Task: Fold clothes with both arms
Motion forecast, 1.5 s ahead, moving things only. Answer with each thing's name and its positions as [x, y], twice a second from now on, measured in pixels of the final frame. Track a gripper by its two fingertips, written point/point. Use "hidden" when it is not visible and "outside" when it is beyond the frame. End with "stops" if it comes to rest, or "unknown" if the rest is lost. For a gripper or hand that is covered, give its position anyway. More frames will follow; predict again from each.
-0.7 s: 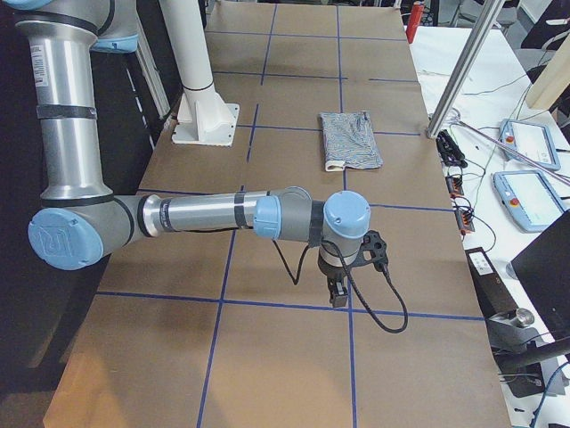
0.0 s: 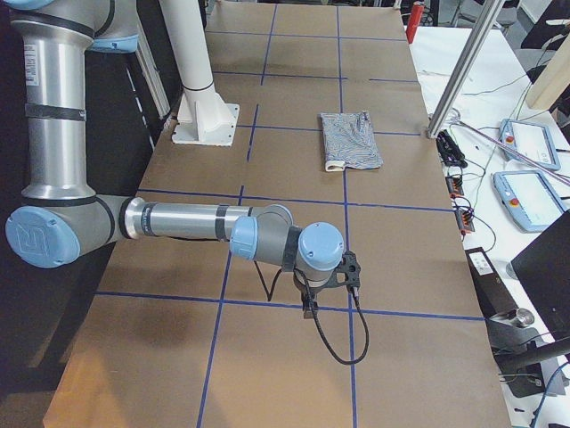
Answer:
robot's right gripper: [303, 276]/[304, 309] [314, 272]/[314, 305] stops

